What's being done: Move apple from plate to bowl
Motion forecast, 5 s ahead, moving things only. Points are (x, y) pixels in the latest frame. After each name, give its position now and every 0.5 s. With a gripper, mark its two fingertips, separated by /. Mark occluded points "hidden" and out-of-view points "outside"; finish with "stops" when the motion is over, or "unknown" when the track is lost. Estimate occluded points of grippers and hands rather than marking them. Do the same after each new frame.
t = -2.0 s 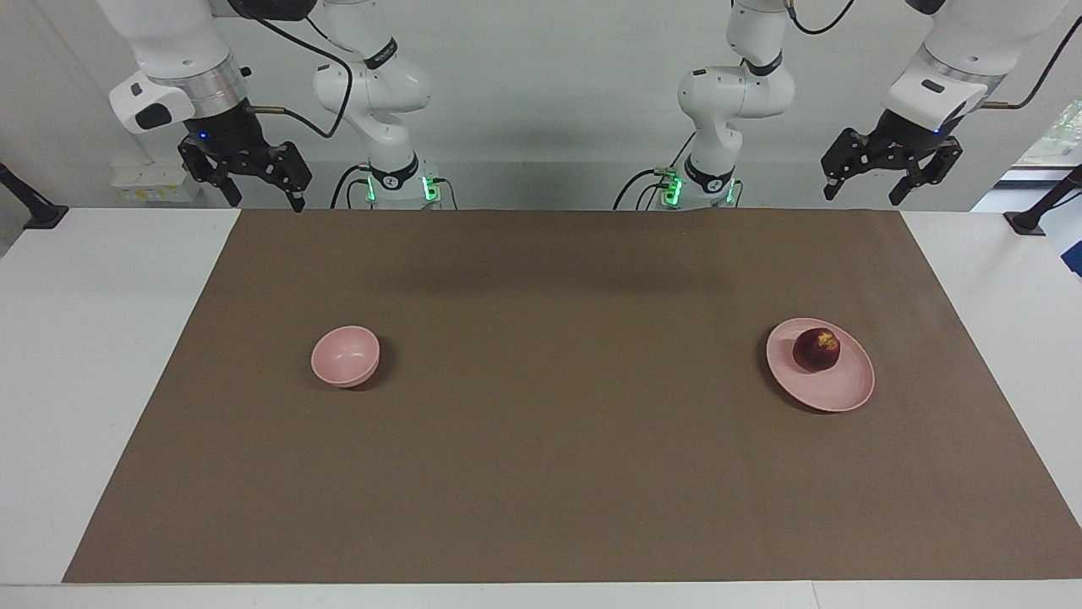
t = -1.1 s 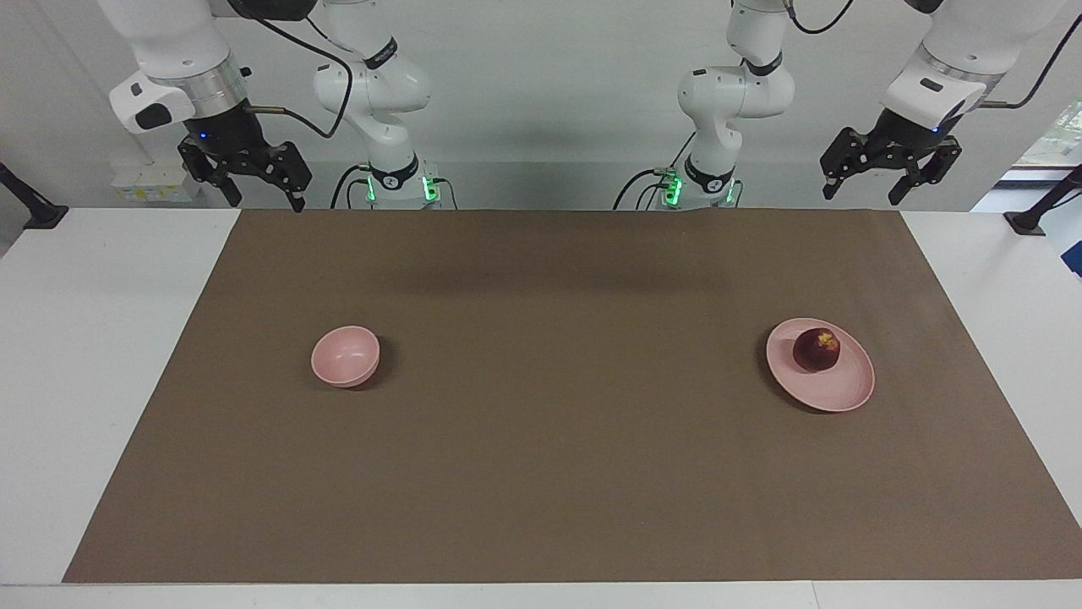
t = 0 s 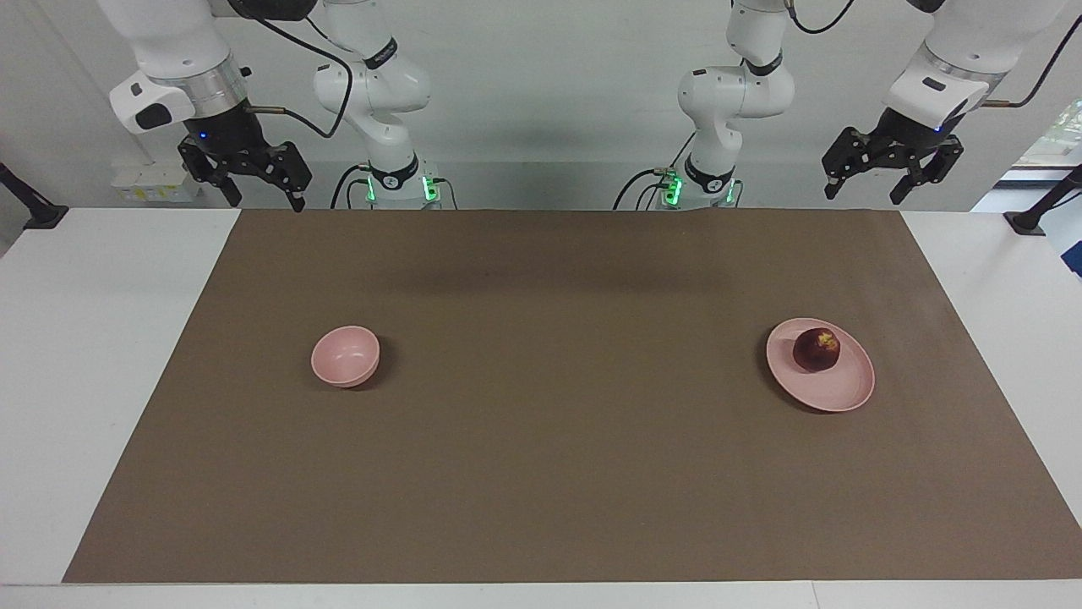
dark red apple: (817, 348) (817, 348) (817, 348) (817, 348) (817, 348) (819, 348) (823, 347) (844, 343) (712, 330) (592, 299) (550, 289)
robot's left gripper: (831, 196)/(892, 201) (825, 231)/(885, 235) (824, 310)/(876, 310) (816, 350)/(864, 349) (806, 354)/(852, 355) (807, 353)/(841, 354) (820, 349)/(853, 350) (813, 339)/(845, 342) (698, 328)/(723, 336) (580, 292)/(606, 305) (534, 286)/(560, 301)
robot's right gripper: (238, 201)/(297, 207) (238, 201)/(297, 207) (238, 201)/(297, 207) (238, 201)/(297, 207) (240, 198)/(298, 204) (280, 183)/(324, 202) (359, 176)/(382, 207) (414, 174)/(422, 211) (456, 204)/(448, 252) (484, 247)/(472, 300) (455, 246)/(447, 299)

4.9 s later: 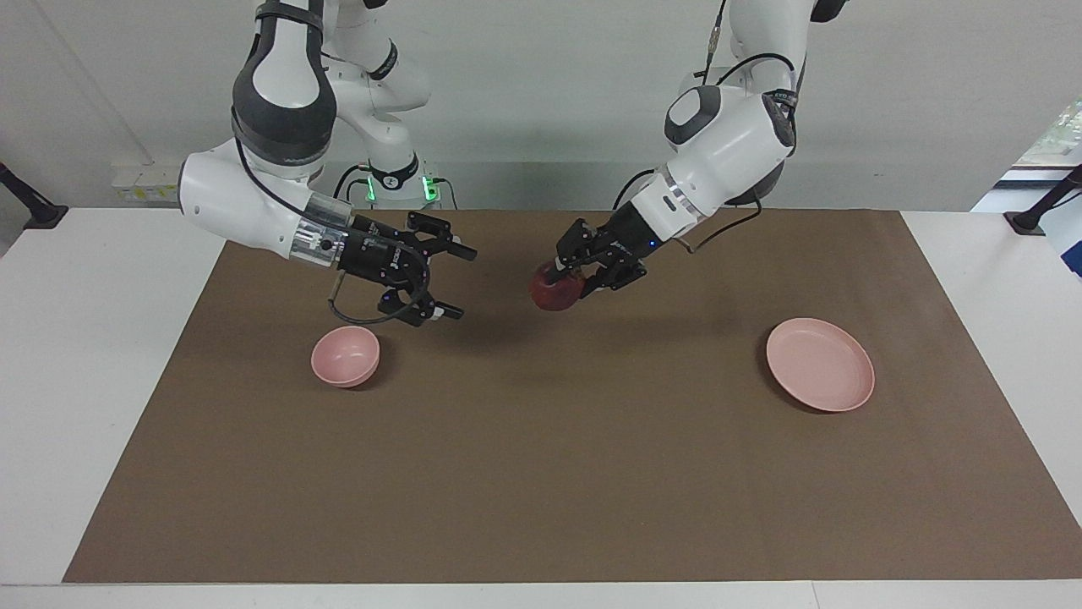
dark red apple: (556, 288) (533, 293) (483, 268) (468, 259) (456, 255) (453, 254) (436, 263) (388, 290) (343, 320) (332, 341) (339, 352)
robot's left gripper: (544, 282)/(570, 297) (499, 274)/(525, 291) (467, 253)/(494, 272) (454, 245)/(481, 265) (449, 241)/(476, 262) (448, 239)/(478, 262) (448, 228)/(490, 262) (525, 283)/(571, 303) (633, 318)/(685, 323) (682, 298)/(737, 299) (729, 269)/(788, 270)
robot's right gripper: (469, 255)/(458, 308) (447, 239)/(442, 290) (451, 236)/(446, 286) (453, 235)/(450, 284) (458, 240)/(456, 279) (458, 241)/(456, 278) (444, 250)/(442, 284) (378, 285)/(391, 303) (324, 328)/(355, 341) (316, 345)/(349, 358) (323, 351)/(354, 364)

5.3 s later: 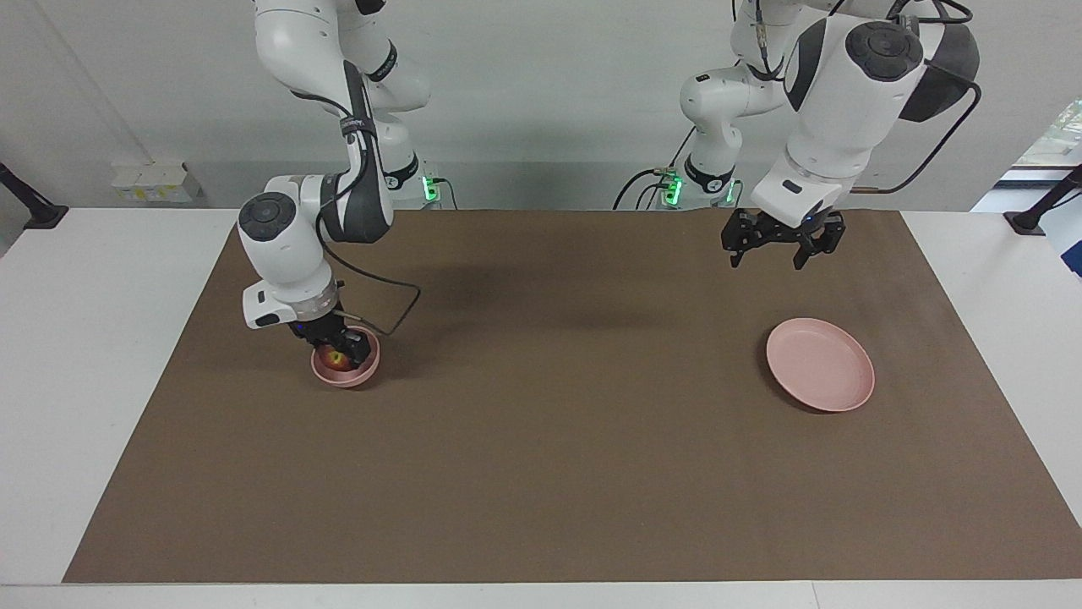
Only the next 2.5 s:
robot's left gripper: (755, 252)/(815, 255) (822, 188)/(885, 194) (823, 178)/(885, 185) (820, 178)/(884, 184) (831, 178)/(894, 182) (838, 178)/(901, 182)
robot's right gripper: (323, 351)/(355, 364) (314, 353)/(356, 370) (287, 308)/(337, 322) (268, 221)/(325, 228) (260, 211)/(317, 217) (256, 198)/(314, 204)

